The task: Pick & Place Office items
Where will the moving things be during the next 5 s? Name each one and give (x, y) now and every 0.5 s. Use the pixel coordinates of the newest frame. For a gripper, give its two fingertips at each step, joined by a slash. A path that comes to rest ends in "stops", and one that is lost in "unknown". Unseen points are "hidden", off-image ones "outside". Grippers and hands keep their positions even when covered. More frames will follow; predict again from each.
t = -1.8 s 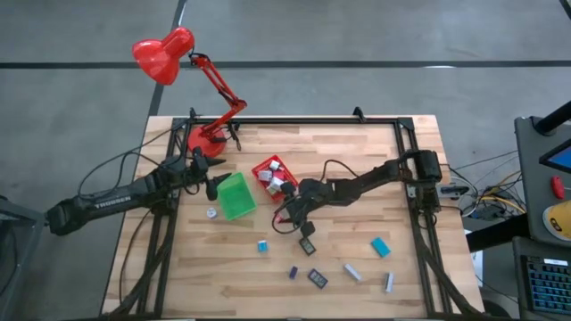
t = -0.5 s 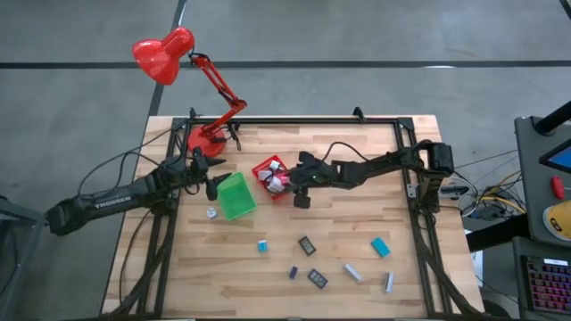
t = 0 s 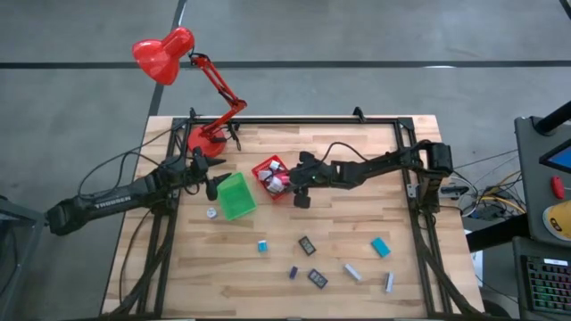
robot's right gripper: (285, 184)/(286, 175) (286, 185)/(287, 175) (284, 186)/(285, 174) (280, 184)/(281, 171) (279, 202)/(277, 186) (288, 223)/(284, 207) (288, 242)/(281, 227) (275, 249)/(269, 235) (272, 250)/(266, 236) stops

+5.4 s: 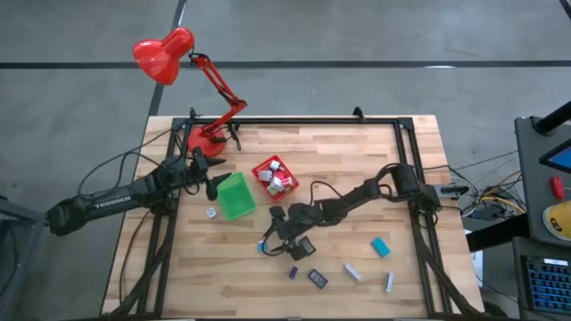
blue and white sharpener: (262, 246) (263, 247) (263, 247) (263, 247) (262, 246) (260, 234) (273, 191) (279, 176) (278, 174) (278, 174) (285, 177)
robot's right gripper: (269, 251)/(263, 237) (266, 253)/(260, 239) (266, 253)/(260, 239) (265, 251)/(260, 241) (264, 250)/(260, 241) (262, 238)/(258, 228) (276, 198)/(274, 188) (280, 180)/(280, 171) (279, 178)/(280, 169) stops

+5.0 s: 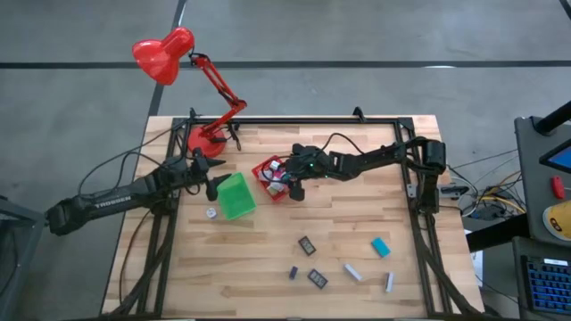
robot's right gripper: (277, 181)/(278, 167) (272, 178)/(273, 163) (290, 174)/(292, 157) (323, 175)/(327, 158) (340, 177)/(345, 161) stops

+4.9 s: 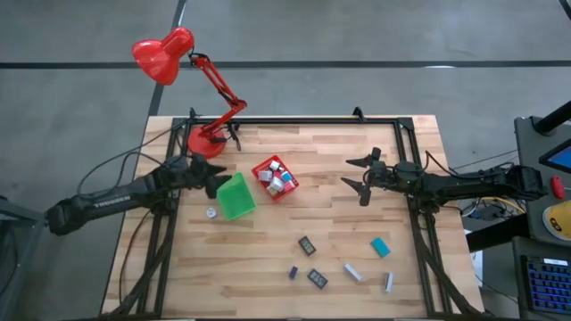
robot's left gripper: (227, 169)/(232, 177) (207, 170)/(215, 176) (207, 179)/(216, 185) (204, 181)/(213, 188) (202, 175)/(213, 182) (189, 178)/(200, 185) (188, 171)/(200, 177) (188, 173)/(200, 179) (191, 172)/(202, 177) (189, 178)/(200, 183) (192, 177)/(199, 181)

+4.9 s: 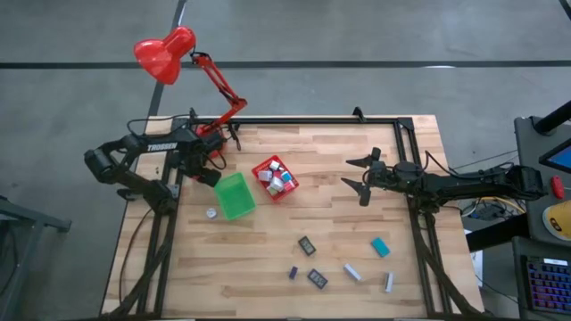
robot's left gripper: (191, 177)/(199, 181) (193, 178)/(199, 181) (194, 180)/(201, 183) (205, 172)/(211, 175) (228, 164)/(233, 168) (252, 162)/(256, 168) (262, 175)/(265, 180) (264, 176)/(268, 182) (264, 175)/(268, 183) (264, 175)/(269, 184) (262, 171)/(267, 181)

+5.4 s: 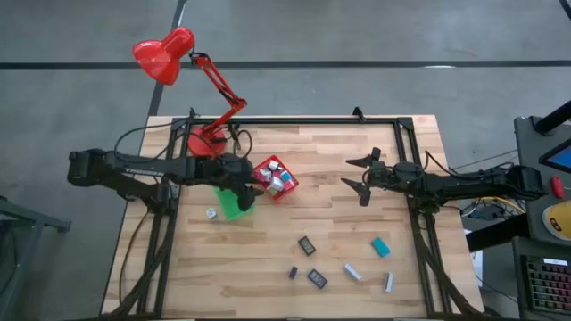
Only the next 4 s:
robot's left gripper: (260, 182)/(264, 192) (232, 198)/(238, 207) (210, 211)/(217, 220) (203, 213)/(210, 222) (206, 209)/(213, 218) stops

